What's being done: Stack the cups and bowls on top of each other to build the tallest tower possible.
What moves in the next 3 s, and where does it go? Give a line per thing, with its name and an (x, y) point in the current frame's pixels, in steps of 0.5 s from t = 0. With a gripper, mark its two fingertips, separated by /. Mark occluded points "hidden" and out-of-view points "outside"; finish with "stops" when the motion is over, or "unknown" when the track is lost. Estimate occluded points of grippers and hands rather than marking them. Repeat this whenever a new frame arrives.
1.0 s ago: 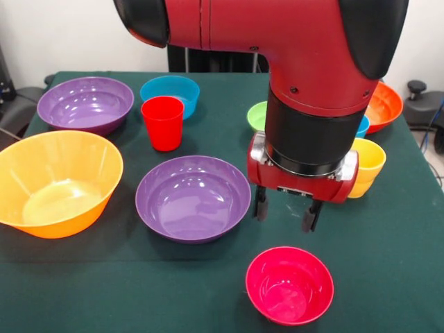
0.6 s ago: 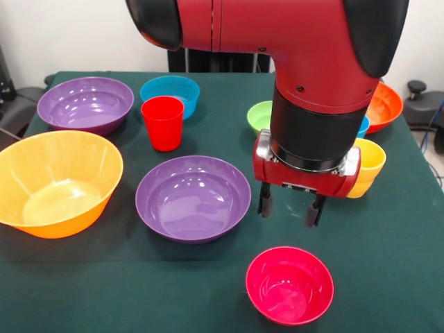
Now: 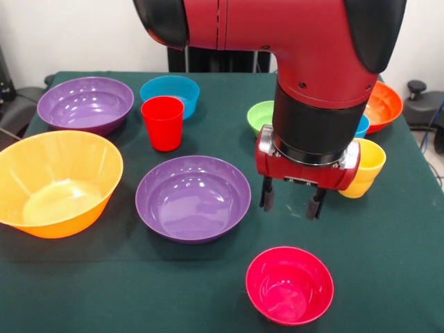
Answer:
gripper: (308, 220)/(274, 213) (305, 210)/(273, 204) (306, 200)/(274, 193) (307, 195)/(275, 189) (307, 189)/(274, 183) (307, 186)/(276, 181) (303, 180)/(272, 175)

